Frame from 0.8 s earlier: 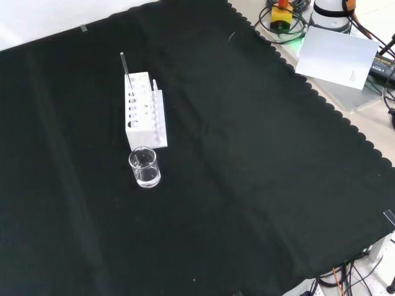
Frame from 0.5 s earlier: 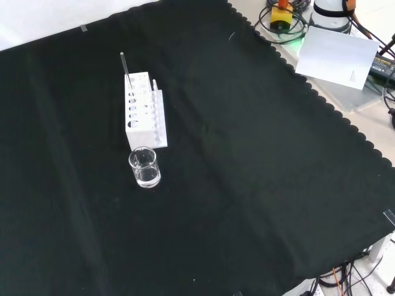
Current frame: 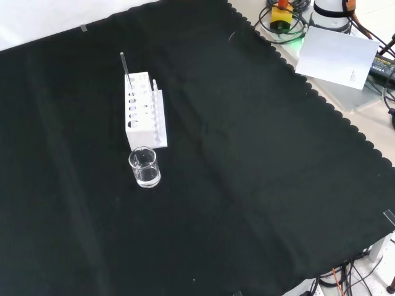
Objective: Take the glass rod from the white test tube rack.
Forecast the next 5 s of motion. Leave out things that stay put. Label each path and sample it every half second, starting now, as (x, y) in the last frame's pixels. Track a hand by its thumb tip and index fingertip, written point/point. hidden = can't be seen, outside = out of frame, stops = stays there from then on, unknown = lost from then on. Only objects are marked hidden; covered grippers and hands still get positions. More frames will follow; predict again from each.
white robot hand: outside outside outside outside outside outside (133, 6)/(86, 0) (135, 12)/(88, 3) (139, 29)/(93, 21) (139, 42)/(96, 37) (138, 52)/(98, 49)

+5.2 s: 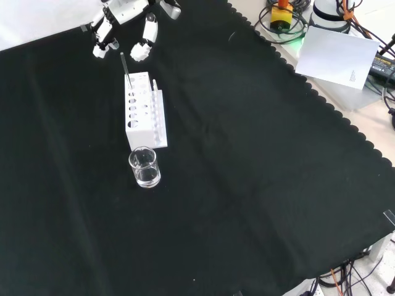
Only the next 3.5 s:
glass rod: (129, 81) (129, 81) (129, 81) (129, 81) (131, 83) (130, 69) (128, 51) (127, 40)
white robot hand: (137, 56)/(99, 54) (136, 58)/(102, 56) (136, 59)/(104, 58) (134, 62)/(110, 60) (131, 65)/(119, 64) (134, 47)/(124, 44) (139, 25)/(128, 20) (141, 11)/(130, 5)

